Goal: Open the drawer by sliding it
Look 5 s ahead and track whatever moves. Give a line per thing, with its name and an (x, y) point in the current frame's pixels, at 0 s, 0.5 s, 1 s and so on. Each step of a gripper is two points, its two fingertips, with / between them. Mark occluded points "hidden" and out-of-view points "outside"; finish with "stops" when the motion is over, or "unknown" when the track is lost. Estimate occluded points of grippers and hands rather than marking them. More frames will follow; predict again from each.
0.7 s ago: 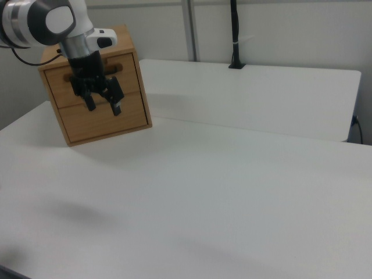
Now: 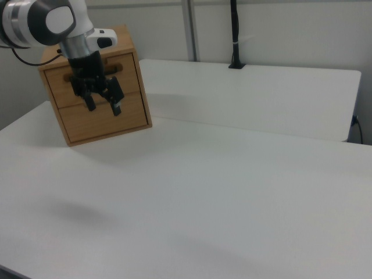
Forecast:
wooden drawer with black handle: (91, 74) (91, 74) (91, 74) (91, 74) (91, 74) (91, 74) (91, 74) (91, 74) (92, 79) (92, 84) (92, 88)
gripper: (118, 114)/(95, 110) (118, 114)/(95, 110) (117, 117)/(94, 111) (109, 94)/(92, 77) (108, 82)/(97, 61) (94, 79)/(86, 62) (95, 80)/(90, 69) (96, 80)/(94, 76) (96, 81)/(95, 77) (99, 88)/(97, 84) (107, 89)/(106, 88)

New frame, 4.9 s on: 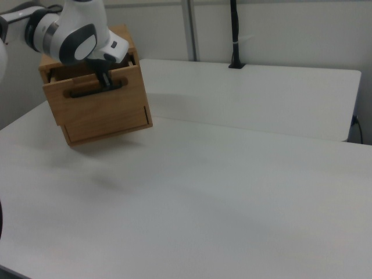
wooden drawer with black handle: (92, 88) (92, 88) (92, 88) (92, 88) (92, 88) (92, 88) (93, 89) (93, 91) (93, 95) (93, 100) (94, 102)
gripper: (106, 89)/(105, 88) (111, 96)/(108, 92) (112, 101)/(102, 84) (111, 111)/(101, 96) (116, 105)/(106, 90) (117, 102)/(106, 86) (111, 98)/(106, 90) (111, 96)/(108, 92) (112, 105)/(110, 101) (119, 111)/(116, 106) (123, 114)/(109, 95)

